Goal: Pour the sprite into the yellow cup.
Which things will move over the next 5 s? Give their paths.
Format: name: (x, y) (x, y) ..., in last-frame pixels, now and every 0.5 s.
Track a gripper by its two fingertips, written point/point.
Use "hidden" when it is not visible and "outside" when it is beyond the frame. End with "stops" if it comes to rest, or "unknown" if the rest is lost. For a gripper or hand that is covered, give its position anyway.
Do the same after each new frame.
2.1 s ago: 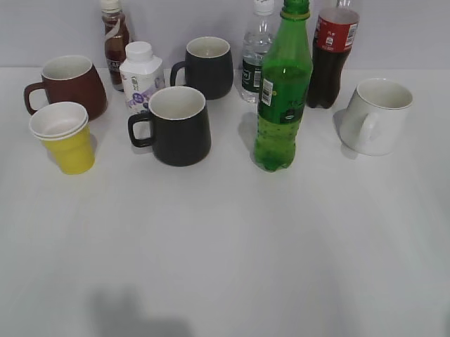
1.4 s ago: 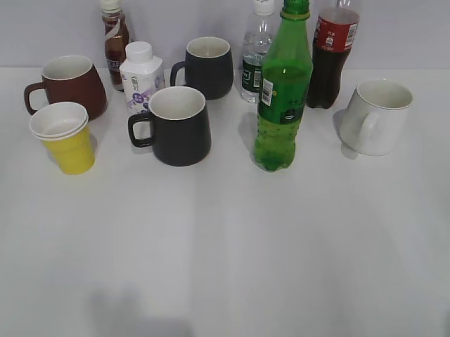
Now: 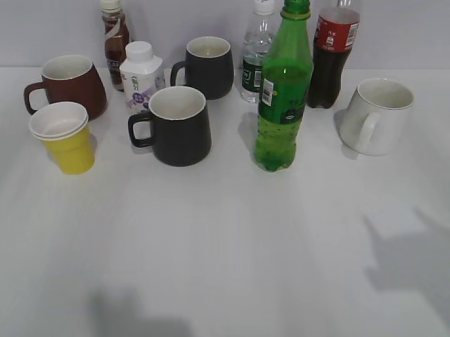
yellow paper cup: (64, 137) (64, 137) (64, 137) (64, 136) (65, 133) (68, 132) (76, 144) (84, 156) (97, 172) (106, 183) (145, 176)
green Sprite bottle: (283, 88) (283, 88) (283, 88) (283, 88) (283, 88) (282, 88) (278, 86) (274, 84) (270, 81) (266, 79) (257, 68)
robot's left gripper: outside outside (23, 148)/(59, 154) (48, 155)/(86, 162) (59, 138)/(95, 144) (71, 136)/(96, 140) (65, 140)/(90, 145) (82, 152)/(105, 163) (120, 176)/(136, 194) (126, 183)/(141, 203) (157, 169)/(171, 190)
robot's right gripper: outside (415, 120)/outside (343, 131)/(389, 113) (342, 124)/(388, 106) (342, 122)/(388, 106) (340, 116)/(386, 101) (291, 111)/(331, 95) (263, 109)/(299, 98) (241, 99)/(275, 89) (239, 95)/(264, 87) (230, 83)/(253, 63)

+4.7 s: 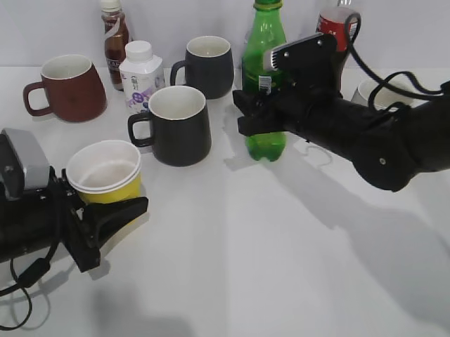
yellow paper cup: (107, 183) (166, 172) (178, 166) (178, 170) (183, 180) (186, 184) (187, 188) (187, 192) (177, 181) (160, 162) (144, 142)
green Sprite bottle: (265, 79) (252, 62) (243, 84) (244, 91) (247, 95) (247, 97) (247, 98) (247, 98) (249, 91) (252, 79) (255, 67)
robot's left gripper: (127, 183)/(142, 203) (182, 173)/(196, 196) (191, 170)/(206, 191) (189, 174)/(203, 194) (194, 182)/(208, 205) (198, 185)/(210, 210) (201, 189)/(212, 216) (199, 194)/(210, 220) (199, 194)/(210, 220) (198, 192)/(209, 217) (178, 160)/(195, 180)
robot's right gripper: (240, 95)/(264, 85) (231, 87)/(250, 61) (239, 100)/(247, 68) (242, 101)/(244, 68) (244, 100)/(242, 68) (245, 100)/(241, 69) (246, 99)/(240, 69) (246, 99)/(240, 69) (246, 99)/(240, 68) (244, 99)/(244, 66) (241, 99)/(254, 68)

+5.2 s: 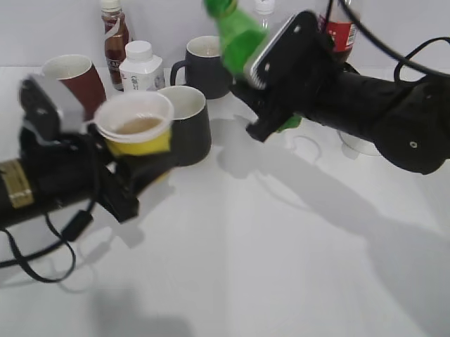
yellow paper cup: (137, 135) (68, 111) (53, 114) (75, 123) (80, 127) (81, 131) stops
green Sprite bottle: (256, 62) (273, 54) (275, 66) (277, 65) (276, 68) (274, 76) stops
robot's left gripper: (153, 140)/(172, 157) (77, 113)/(100, 123) (62, 121)/(85, 126) (86, 130)/(107, 136) (88, 130)/(117, 140) (78, 140)/(109, 150) (54, 154)/(90, 162) (16, 193)/(55, 190) outside/(1, 198) outside outside
robot's right gripper: (237, 86)/(257, 60) (247, 66)/(273, 53) (251, 84)/(277, 75) (252, 81)/(278, 72) (251, 83)/(277, 75) (245, 89)/(277, 80) (252, 99)/(287, 90) (265, 133)/(300, 124) (304, 175)/(343, 165) (410, 287)/outside outside

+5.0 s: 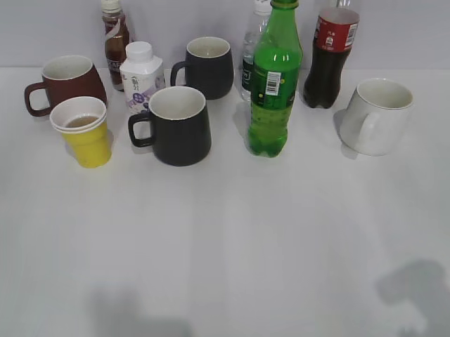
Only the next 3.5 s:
robot's right gripper: outside/(440, 229) outside stops

